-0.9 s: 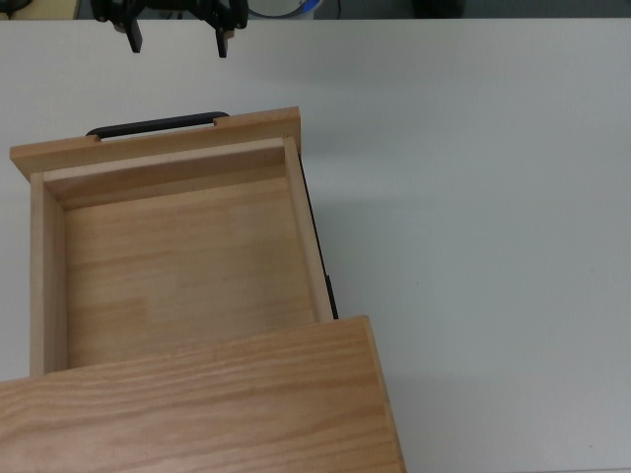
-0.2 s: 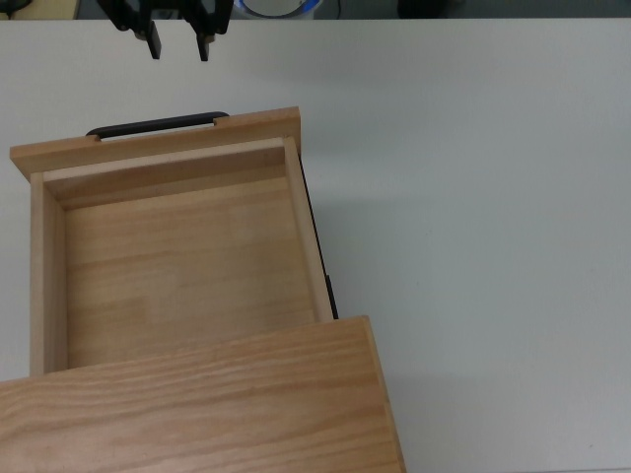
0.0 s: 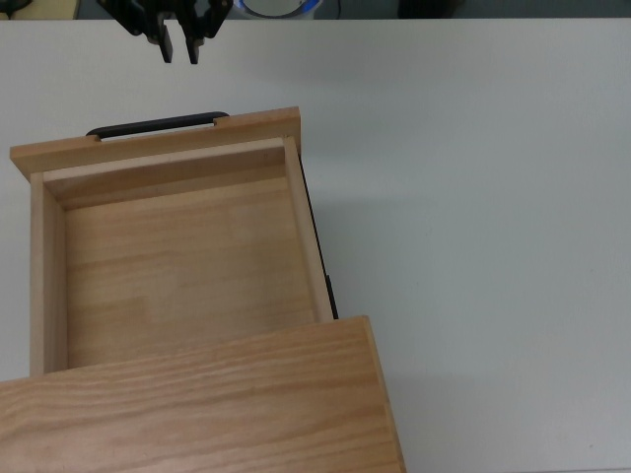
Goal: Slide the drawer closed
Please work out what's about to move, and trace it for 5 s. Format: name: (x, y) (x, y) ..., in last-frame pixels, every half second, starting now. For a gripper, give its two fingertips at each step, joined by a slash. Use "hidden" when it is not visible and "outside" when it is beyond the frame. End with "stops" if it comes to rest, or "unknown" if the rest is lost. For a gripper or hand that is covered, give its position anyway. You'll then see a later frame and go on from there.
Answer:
wooden drawer with black handle: (175, 250) (175, 250) (178, 269) (184, 324) (190, 380) (195, 424) (199, 457) (201, 471) stops
gripper: (167, 57)/(196, 58) (178, 83)/(179, 83) (182, 133)/(182, 133) (191, 190)/(192, 190) (199, 245)/(200, 245) (201, 294)/(201, 294) (201, 324)/(202, 324) (203, 338)/(204, 338) (196, 281)/(197, 281) (207, 175)/(207, 175) (182, 124)/(201, 126)

